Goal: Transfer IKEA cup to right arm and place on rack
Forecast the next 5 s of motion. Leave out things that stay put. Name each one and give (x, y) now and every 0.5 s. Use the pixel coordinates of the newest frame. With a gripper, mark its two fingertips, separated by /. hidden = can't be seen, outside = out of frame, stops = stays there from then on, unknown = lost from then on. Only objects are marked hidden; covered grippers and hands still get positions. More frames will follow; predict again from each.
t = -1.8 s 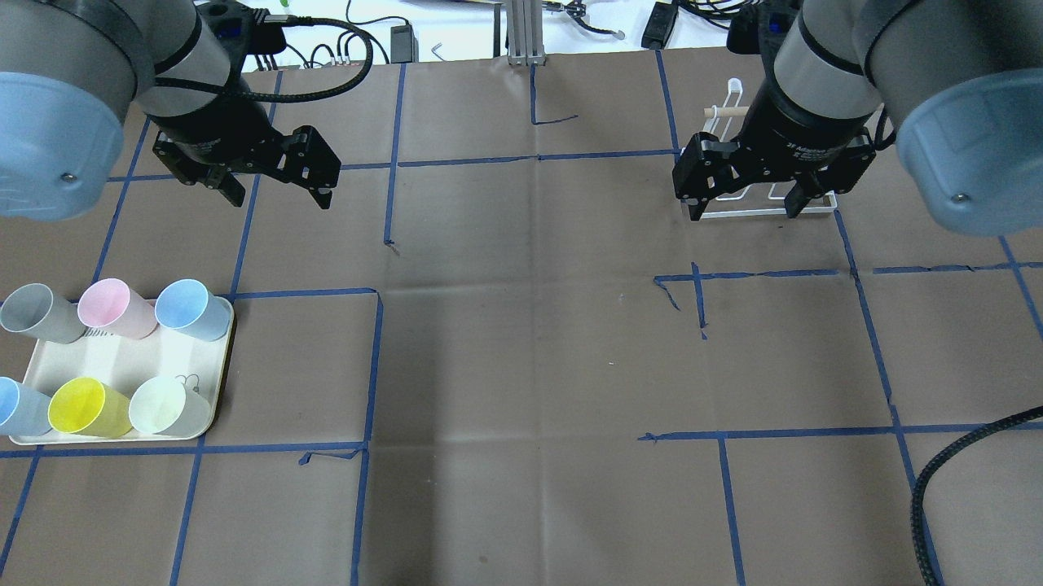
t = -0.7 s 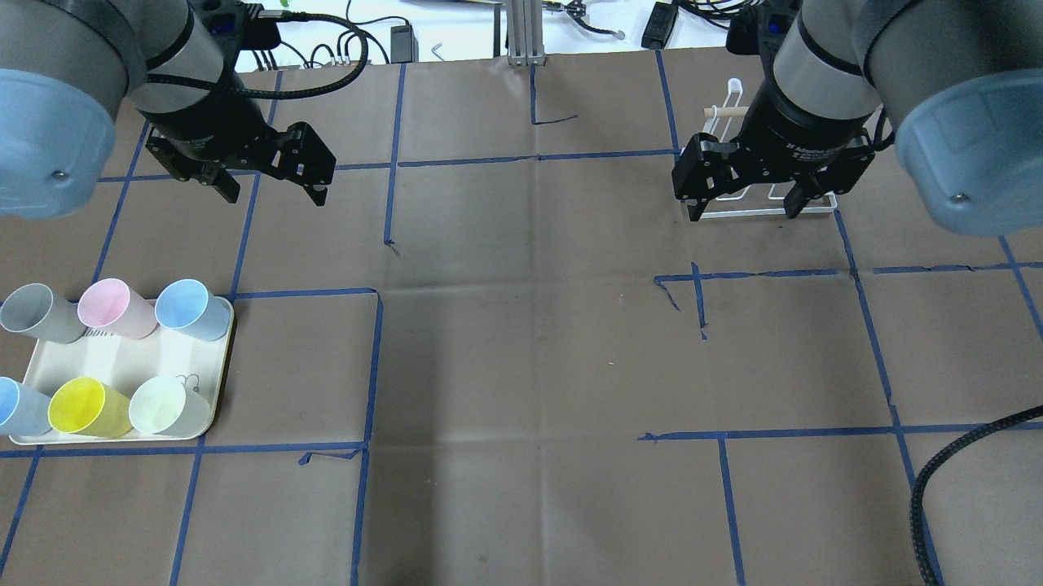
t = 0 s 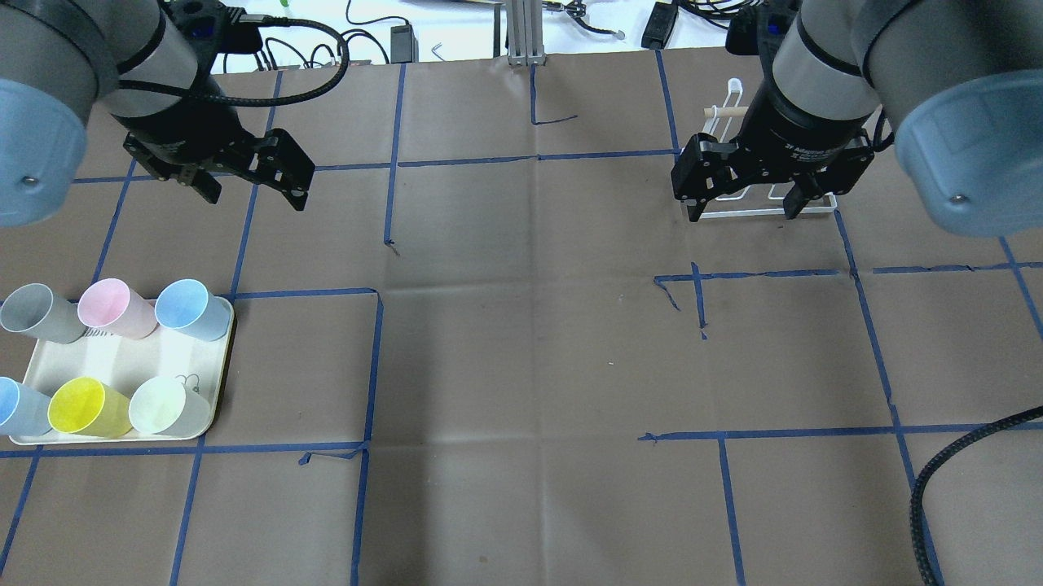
light blue cup: (194, 309) (194, 309) (194, 309) (194, 309) (194, 309) (194, 309) (194, 310) (187, 314) (161, 311) (112, 252) (64, 193)
robot's left gripper: (220, 198)/(299, 203) (126, 214)/(203, 218) (79, 235)/(153, 234) (126, 262)/(192, 262) (170, 291)/(229, 290) (187, 314)/(244, 313) (183, 311)/(240, 310) (179, 315)/(220, 313) (182, 308)/(183, 308) (145, 246)/(147, 246) (76, 182)/(78, 182)
robot's right gripper: (694, 215)/(781, 213) (695, 214)/(782, 212) (695, 215)/(782, 212) (694, 214)/(781, 212) (694, 214)/(781, 212) (694, 215)/(781, 213) (694, 215)/(781, 213) (694, 215)/(781, 213) (680, 189)/(764, 195) (648, 118)/(719, 150) (622, 101)/(682, 144)

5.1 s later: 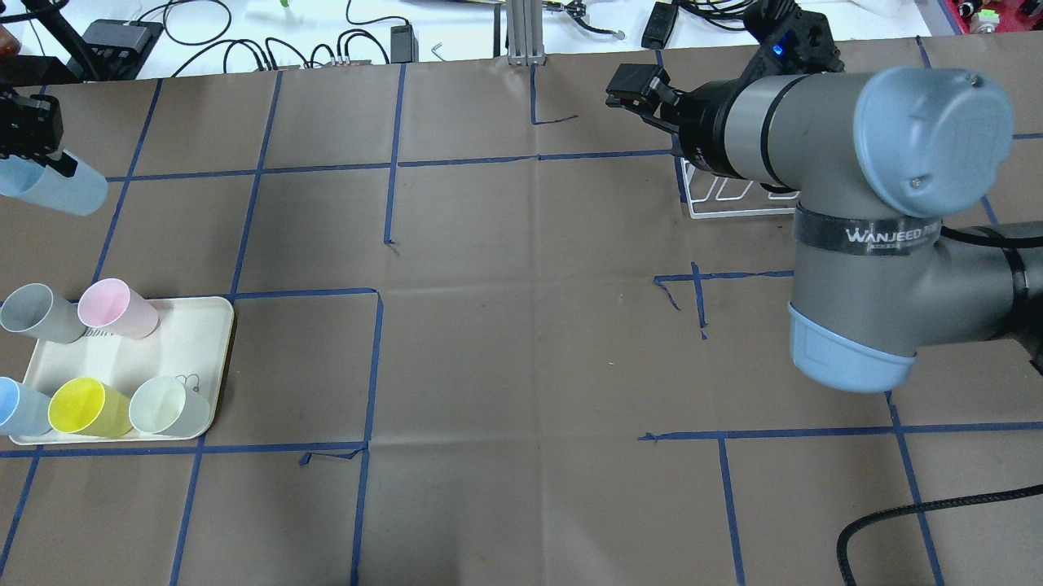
light blue cup: (55, 182) (107, 116) (203, 72) (298, 43) (365, 68) (432, 92) (455, 105) (474, 118) (486, 125) stops
robot's left gripper: (70, 172)/(72, 171) (114, 105)/(116, 104) (196, 49)/(197, 48) (305, 46)/(306, 47) (372, 96)/(373, 97) (439, 115)/(440, 116) (477, 133)/(478, 134) (491, 148)/(492, 149) stops
robot's right gripper: (615, 99)/(672, 146) (601, 84)/(634, 156) (589, 72)/(605, 154) (581, 71)/(585, 159) (583, 85)/(583, 166) (580, 104)/(582, 179) (575, 102)/(578, 175) (567, 71)/(571, 144) (537, 90)/(545, 161) (517, 98)/(527, 168) (499, 95)/(511, 164)

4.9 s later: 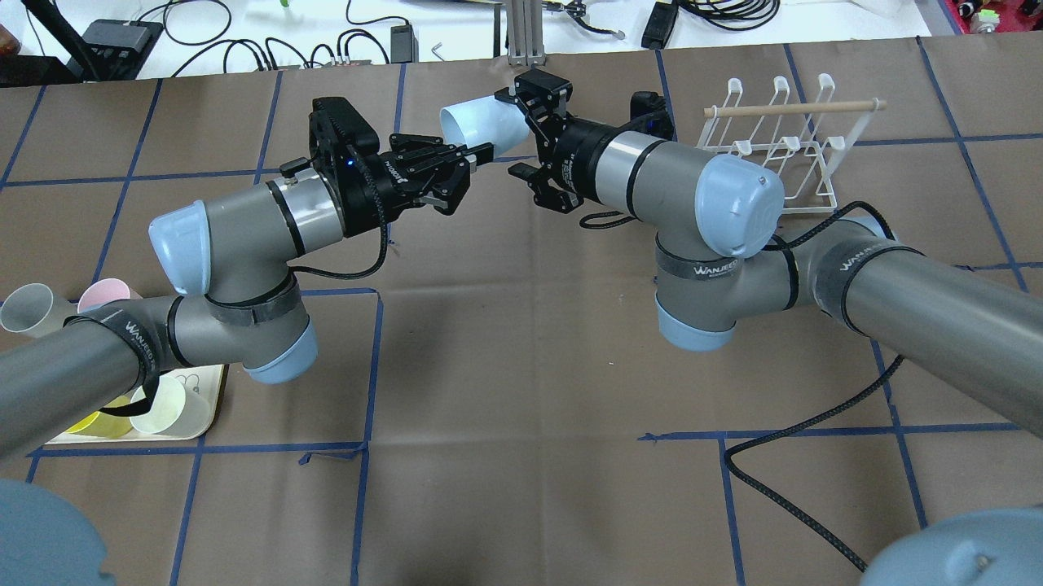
light blue cup: (484, 125) (483, 125) (482, 126) (481, 128) (481, 129) (481, 129) (483, 125) (511, 103) (580, 64) (673, 40) (729, 31)
robot's left gripper: (490, 148)/(492, 149) (490, 147)/(492, 148) (490, 146)/(491, 147) (489, 145)/(491, 147) (488, 143)/(489, 144) (468, 132)/(495, 153) (402, 110)/(445, 143) (326, 94)/(367, 125) (294, 88)/(343, 107) (288, 98)/(346, 105) (284, 119)/(347, 121)
robot's right gripper: (501, 96)/(513, 165) (488, 91)/(501, 160) (486, 91)/(499, 157) (482, 98)/(493, 152) (481, 99)/(491, 149) (480, 98)/(490, 148) (480, 96)/(490, 146) (503, 66)/(519, 114) (577, 32)/(604, 67) (662, 13)/(704, 31) (713, 10)/(763, 12)

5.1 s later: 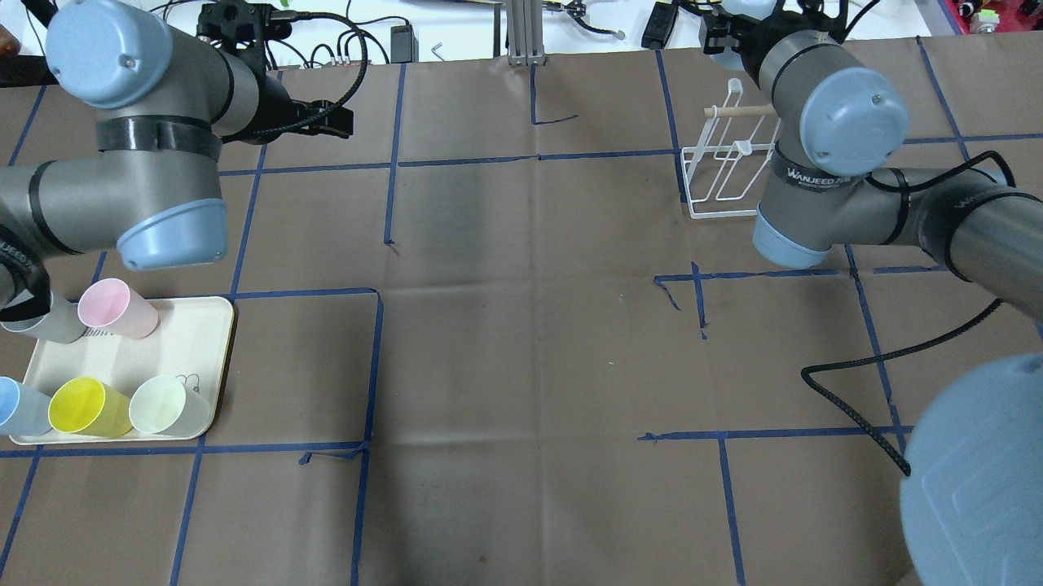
light blue cup: (738, 29) (755, 30) (754, 36) (748, 50) (738, 73) (729, 96) (725, 104) (725, 104) (725, 104) hidden (725, 104)
robot's left gripper: (280, 130)/(344, 131) (236, 205)/(311, 200) (212, 231)/(293, 225) (213, 245)/(294, 239) (183, 289)/(262, 285) (104, 356)/(180, 350) (68, 385)/(141, 376) (111, 397)/(177, 389) (150, 413)/(210, 406) (156, 416)/(215, 410) (172, 415)/(206, 411)
robot's right gripper: (719, 11)/(769, 11) (735, 23)/(784, 21) (732, 31)/(779, 30) (723, 43)/(769, 43) (717, 60)/(762, 59) (711, 61)/(773, 60) (714, 46)/(778, 45) outside outside outside/(608, 18) (535, 28)/(569, 89)

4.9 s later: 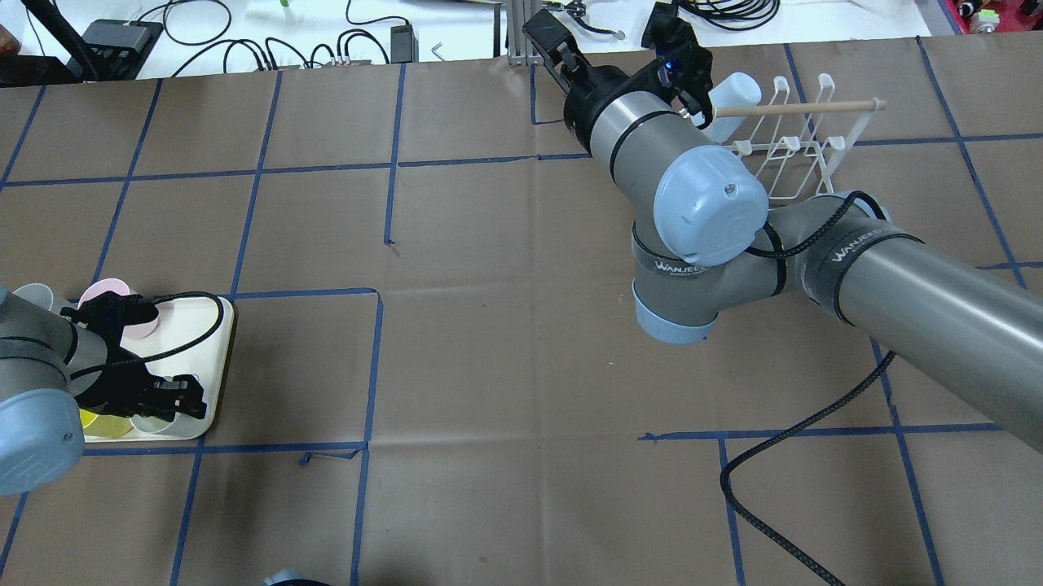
off-white cup: (169, 407) (161, 410) (111, 360) (51, 276) (104, 186) (190, 99) (272, 41) (347, 65) (416, 85) (441, 104) (466, 123)
robot's left gripper: (169, 415)/(208, 411) (181, 408)/(183, 408) (138, 364)/(140, 363) (57, 270)/(60, 270) (109, 181)/(111, 181) (203, 80)/(205, 80) (277, 51)/(278, 52) (348, 90)/(349, 91) (420, 111)/(421, 113) (462, 143)/(463, 145) (476, 160)/(477, 162)
robot's right gripper: (533, 28)/(570, 87) (550, 28)/(567, 96) (567, 38)/(575, 107) (569, 39)/(576, 108) (571, 36)/(578, 105) (571, 38)/(579, 107) (570, 40)/(578, 109) (568, 61)/(577, 129) (566, 66)/(576, 133) (556, 63)/(566, 131) (540, 75)/(552, 141)

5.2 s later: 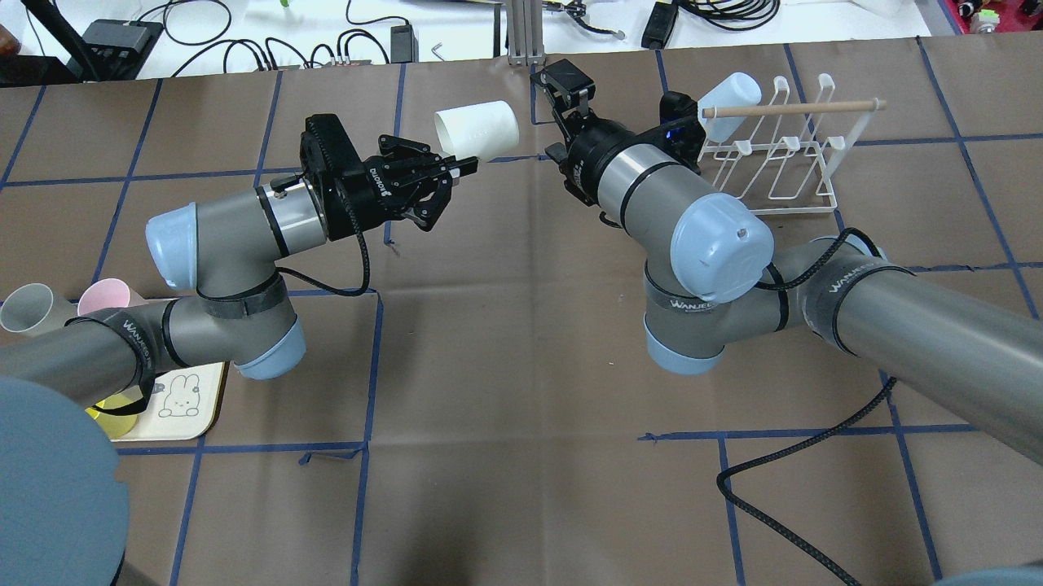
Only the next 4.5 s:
off-white cup: (477, 132) (474, 130) (471, 127) (473, 127) (472, 127) (471, 127) (468, 128) (462, 130) (454, 132) (447, 135)
robot's left gripper: (475, 160)/(476, 162) (472, 158)/(473, 159) (470, 156)/(471, 157) (470, 155)/(471, 157) (470, 154)/(471, 157) (469, 154)/(471, 157) (469, 153)/(471, 157) (467, 151)/(470, 156) (462, 143)/(472, 157) (427, 123)/(464, 168)
robot's right gripper: (539, 79)/(552, 145) (524, 92)/(538, 156) (502, 97)/(519, 161) (489, 89)/(507, 153) (477, 86)/(495, 151) (475, 88)/(492, 152) (474, 91)/(491, 153) (474, 98)/(487, 144) (462, 101)/(475, 148) (457, 102)/(471, 148)

